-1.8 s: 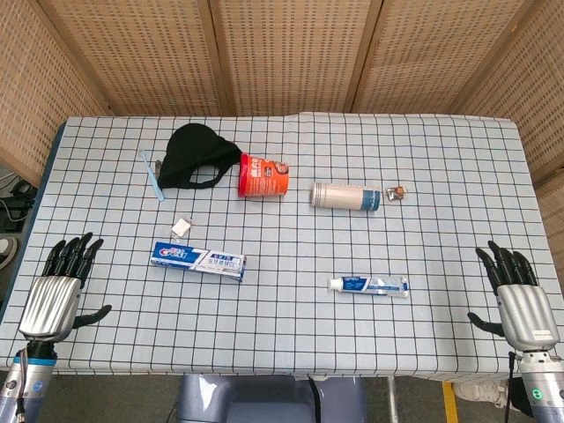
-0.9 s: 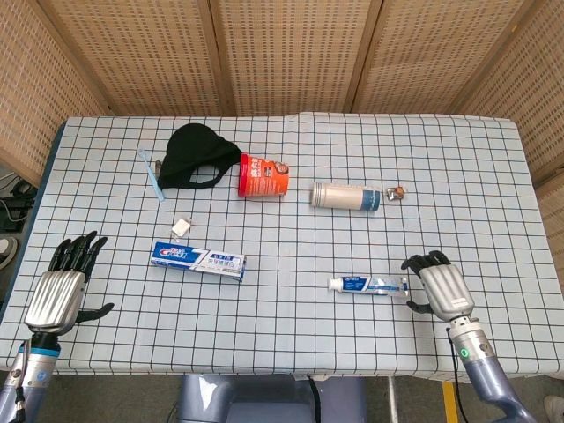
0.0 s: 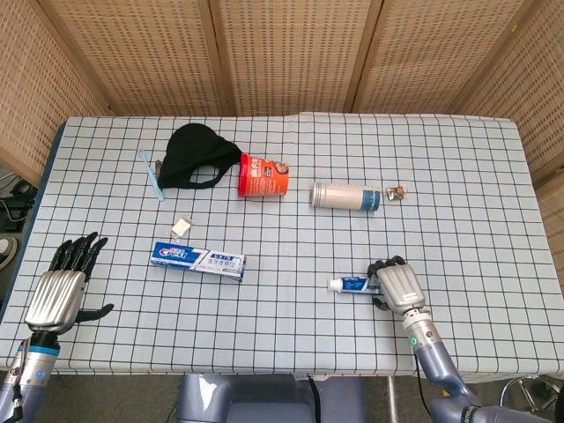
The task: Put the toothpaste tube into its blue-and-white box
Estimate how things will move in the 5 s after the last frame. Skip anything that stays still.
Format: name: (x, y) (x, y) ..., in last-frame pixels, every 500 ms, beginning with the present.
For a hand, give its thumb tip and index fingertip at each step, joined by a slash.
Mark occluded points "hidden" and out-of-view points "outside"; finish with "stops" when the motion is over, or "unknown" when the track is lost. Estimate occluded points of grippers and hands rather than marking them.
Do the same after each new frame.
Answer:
toothpaste tube: (368, 286) (369, 286) (371, 286) (376, 287) (383, 284) (388, 283) (392, 282) (395, 279) (388, 268) (377, 247) (367, 231)
blue-and-white toothpaste box: (198, 261) (198, 261) (198, 261) (198, 261) (198, 261) (198, 261) (198, 264) (201, 262) (213, 251) (227, 246) (241, 245)
left robot hand: (113, 306)/(107, 238) (113, 306)/(107, 238) (113, 306)/(107, 239) (119, 304)/(116, 238) (155, 289)/(171, 231) (180, 279)/(204, 232) (188, 278)/(205, 243) (196, 274)/(204, 247) (210, 266)/(211, 236) (226, 260)/(225, 229) (239, 261)/(238, 230)
right robot hand: (374, 300)/(369, 275) (378, 298)/(373, 274) (382, 296)/(378, 275) (386, 296)/(384, 278) (391, 295)/(393, 277) (395, 293)/(399, 277) (400, 292)/(405, 276) (402, 289)/(408, 272) (396, 278)/(401, 260) (386, 257)/(391, 239) (377, 241)/(380, 222)

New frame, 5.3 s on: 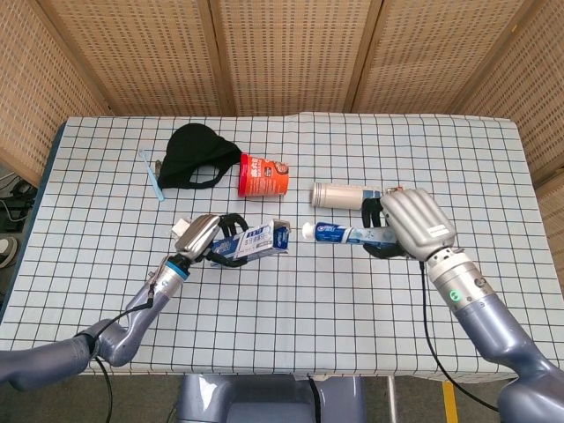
toothpaste tube: (357, 235) (340, 241) (338, 241) (326, 245) (316, 246) hidden hidden hidden hidden hidden hidden
blue-and-white toothpaste box: (248, 244) (260, 247) (268, 245) (281, 248) (295, 249) (303, 246) (286, 233) (256, 231) (219, 238) (224, 259) (227, 265)
left robot hand: (246, 260)/(245, 228) (262, 263)/(263, 230) (268, 261)/(269, 228) (280, 265)/(280, 232) (292, 266)/(291, 233) (296, 263)/(295, 230) (281, 252)/(279, 217) (252, 249)/(251, 215) (214, 253)/(212, 223) (220, 271)/(220, 244) (223, 275)/(223, 228)
right robot hand: (365, 246)/(367, 226) (346, 251)/(347, 232) (351, 250)/(351, 232) (344, 254)/(339, 234) (352, 241)/(336, 199) (391, 211)/(372, 130) (452, 198)/(454, 117) (440, 239)/(436, 171) (441, 301)/(423, 245) (443, 310)/(429, 256) (445, 308)/(434, 252)

